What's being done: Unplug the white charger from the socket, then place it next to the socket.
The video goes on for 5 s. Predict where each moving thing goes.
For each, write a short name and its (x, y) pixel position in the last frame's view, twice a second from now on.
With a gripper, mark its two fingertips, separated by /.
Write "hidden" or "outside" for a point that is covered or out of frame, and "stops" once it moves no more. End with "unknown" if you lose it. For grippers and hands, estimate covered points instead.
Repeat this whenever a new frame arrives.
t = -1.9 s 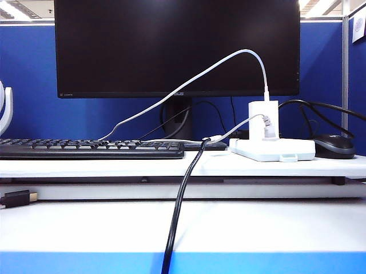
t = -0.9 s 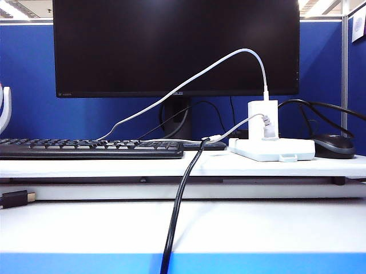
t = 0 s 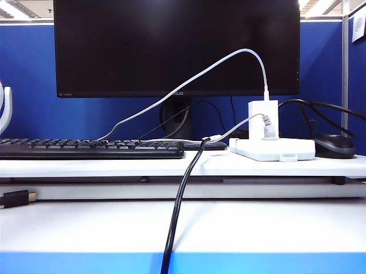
white charger: (264, 120) (264, 120) (264, 120) (264, 120) (259, 120) (254, 120) (254, 120) (252, 120) stops
white power strip: (272, 149) (272, 149) (272, 149) (272, 149) (268, 150) (265, 150) (265, 150) (260, 150) (257, 151) stops
robot's left gripper: outside (209, 37)/(209, 37) (249, 60)/(249, 60) (249, 62)/(249, 62) (248, 63)/(248, 63) (248, 66)/(248, 66) (249, 83)/(249, 83) (255, 99)/(255, 99) (253, 122)/(253, 122) (247, 122)/(247, 122) (248, 128)/(248, 128)
robot's right gripper: outside (294, 25)/(294, 25) (279, 95)/(284, 95) (273, 101)/(282, 97) (264, 113)/(272, 112) (251, 108)/(258, 108) (247, 118)/(254, 117) (249, 118)/(253, 118) (248, 117)/(253, 117) (247, 116)/(251, 116) (246, 116)/(250, 116)

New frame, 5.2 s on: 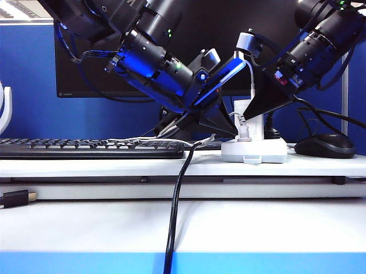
white charger: (249, 120) (248, 120) (248, 118) (247, 116) (247, 115) (247, 113) (245, 110) (244, 109) (244, 107) (242, 88) (241, 71)
white power strip: (254, 151) (253, 151) (253, 149) (254, 148) (255, 147) (255, 145) (255, 142) (255, 141) (256, 144) (257, 147) (257, 150)
robot's left gripper: (248, 128)/(248, 128) (251, 133)/(251, 133) (250, 133)/(250, 133) (251, 133)/(251, 133) (251, 134)/(251, 134) (251, 133)/(251, 133) (252, 132)/(252, 132) (251, 132)/(251, 132) (252, 133)/(252, 133) (252, 135)/(252, 135) (252, 122)/(252, 122)
robot's right gripper: (245, 116)/(250, 116) (243, 114)/(247, 115) (241, 113)/(246, 114) (239, 107)/(243, 108) (240, 106)/(244, 106) (238, 103)/(242, 104) (236, 99)/(240, 99) (236, 100)/(240, 99) (238, 102)/(240, 101) (228, 78)/(232, 77) (242, 59)/(249, 62)

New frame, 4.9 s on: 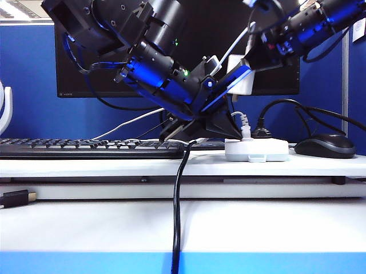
white charger: (241, 75) (242, 60) (244, 45) (245, 40) (245, 37) (245, 37) (235, 46) (234, 78) (228, 115) (223, 128) (224, 130)
white power strip: (257, 150) (257, 150) (257, 150) (257, 150) (273, 150) stops
robot's left gripper: (253, 132)/(253, 132) (233, 77)/(233, 77) (213, 90)/(213, 90) (230, 150)/(230, 150) (260, 134)/(260, 134) (249, 97)/(249, 97) (196, 61)/(196, 61) (173, 74)/(173, 74) (175, 73)/(175, 73) stops
robot's right gripper: (237, 69)/(243, 70) (247, 33)/(255, 39) (241, 35)/(248, 43) (243, 32)/(250, 39) (242, 29)/(250, 35) (243, 28)/(250, 36) (231, 36)/(238, 47) (226, 63)/(236, 77) (222, 106)/(234, 118) (218, 121)/(230, 132) (221, 123)/(236, 135)

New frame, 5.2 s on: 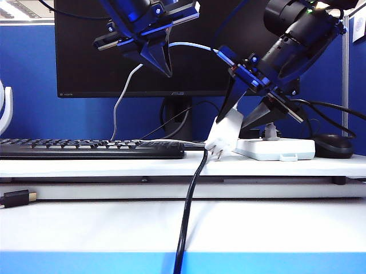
white charger: (225, 131) (224, 136) (221, 142) (220, 145) stops
robot's left gripper: (176, 73)/(176, 73) (178, 73)/(178, 73) (182, 71)/(182, 71) (180, 13)/(180, 13) outside outside outside (3, 7)/(3, 7) (33, 80)/(33, 80) (7, 112)/(7, 112) outside
robot's right gripper: (221, 123)/(236, 135) (221, 107)/(242, 124) (227, 87)/(239, 97) (235, 36)/(235, 36) outside outside outside outside outside stops

